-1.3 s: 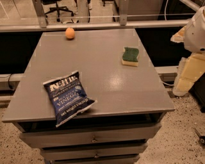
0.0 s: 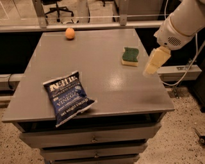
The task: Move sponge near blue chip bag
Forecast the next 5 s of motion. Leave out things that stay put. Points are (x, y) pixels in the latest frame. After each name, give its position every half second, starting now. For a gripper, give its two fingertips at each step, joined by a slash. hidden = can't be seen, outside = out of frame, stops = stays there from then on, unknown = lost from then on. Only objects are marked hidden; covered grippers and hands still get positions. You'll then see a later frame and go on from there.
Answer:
green and yellow sponge: (130, 57) (130, 57) (130, 57) (130, 57) (127, 55) (123, 53) (119, 51) (107, 59) (98, 67) (93, 75) (95, 83)
robot gripper: (146, 75)/(155, 35) (137, 69)/(151, 37) (129, 66)/(145, 41) (126, 66)/(141, 44) (124, 64)/(137, 46) (123, 61)/(132, 47) (122, 58)/(127, 48) (113, 67)/(116, 55) (106, 75)/(109, 63) (102, 83)/(103, 69) (101, 92)/(102, 67)

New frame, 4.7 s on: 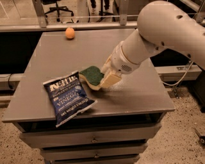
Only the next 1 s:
green and yellow sponge: (92, 78) (95, 83) (96, 83)
robot gripper: (101, 86)/(102, 71) (104, 92)/(105, 62) (113, 91)/(114, 47)

